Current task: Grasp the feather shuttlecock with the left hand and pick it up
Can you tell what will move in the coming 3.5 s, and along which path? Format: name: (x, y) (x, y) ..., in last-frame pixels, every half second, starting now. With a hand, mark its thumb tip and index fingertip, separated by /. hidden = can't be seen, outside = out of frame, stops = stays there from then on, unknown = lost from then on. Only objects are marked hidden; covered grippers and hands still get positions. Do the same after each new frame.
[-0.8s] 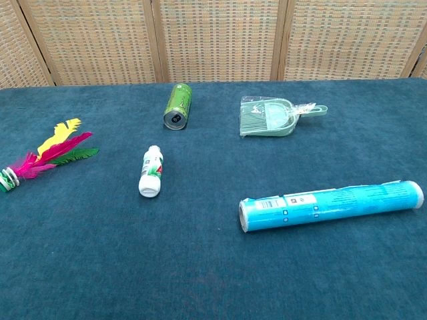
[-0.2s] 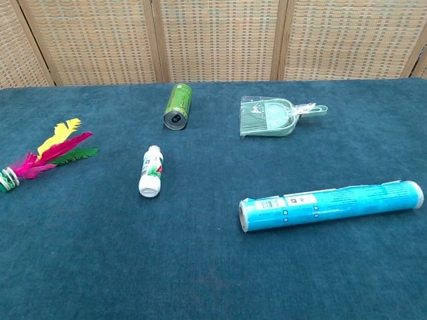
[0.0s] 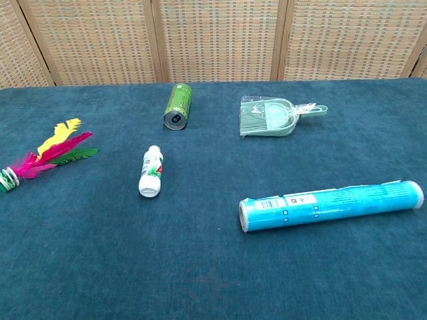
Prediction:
colorful feather shuttlecock: (47, 155) (47, 155) (47, 155) (45, 153) (63, 123) (73, 104) (63, 120) (41, 127)
left robot hand: outside (63, 142)/(65, 127) (74, 151)/(75, 137) (75, 147)/(75, 139) (64, 113)/(62, 105) (57, 90)/(54, 83) (58, 105)/(56, 98) (36, 130)/(23, 79)

